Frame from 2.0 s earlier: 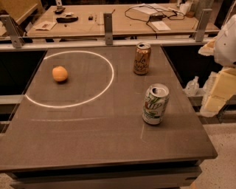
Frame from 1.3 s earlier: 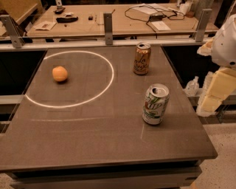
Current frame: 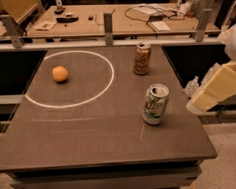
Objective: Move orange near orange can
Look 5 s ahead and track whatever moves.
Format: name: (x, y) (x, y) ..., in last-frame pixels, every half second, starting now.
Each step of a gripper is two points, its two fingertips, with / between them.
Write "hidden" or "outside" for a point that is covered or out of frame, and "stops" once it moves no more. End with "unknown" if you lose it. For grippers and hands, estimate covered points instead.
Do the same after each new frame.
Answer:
robot gripper: (191, 109)/(219, 38) (195, 116)/(211, 56) (189, 118)/(201, 61) (184, 116)/(198, 59) (183, 116)/(199, 59) (140, 119)/(179, 63) (98, 123)/(159, 66) (67, 127)/(132, 69) (42, 131)/(109, 73) (31, 130)/(103, 71) (20, 130)/(97, 68)

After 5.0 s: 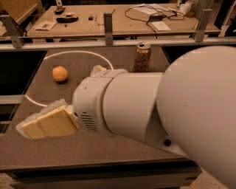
robot gripper: (20, 130)/(97, 68) (20, 130)/(97, 68) (20, 130)/(97, 68) (11, 127)/(90, 71) (1, 123)/(84, 69) (15, 129)/(90, 81) (35, 138)/(99, 97) (34, 138)/(100, 99) (35, 138)/(101, 99) (35, 138)/(101, 99) (36, 131)/(102, 95)

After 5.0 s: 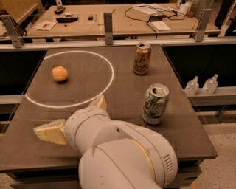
robot gripper: (36, 131)/(102, 95) (40, 122)/(103, 89) (46, 112)/(104, 82) (57, 98)/(103, 75) (53, 94)/(96, 76) (41, 96)/(86, 79) (35, 96)/(81, 80) (35, 94)/(81, 79) (38, 91)/(83, 75) (41, 85)/(78, 73) (41, 82)/(76, 72)

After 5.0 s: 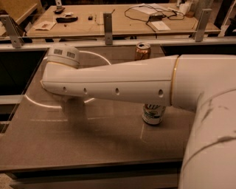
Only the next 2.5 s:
robot gripper: (41, 82)/(76, 72) (46, 80)/(71, 72) (51, 78)/(68, 73) stops

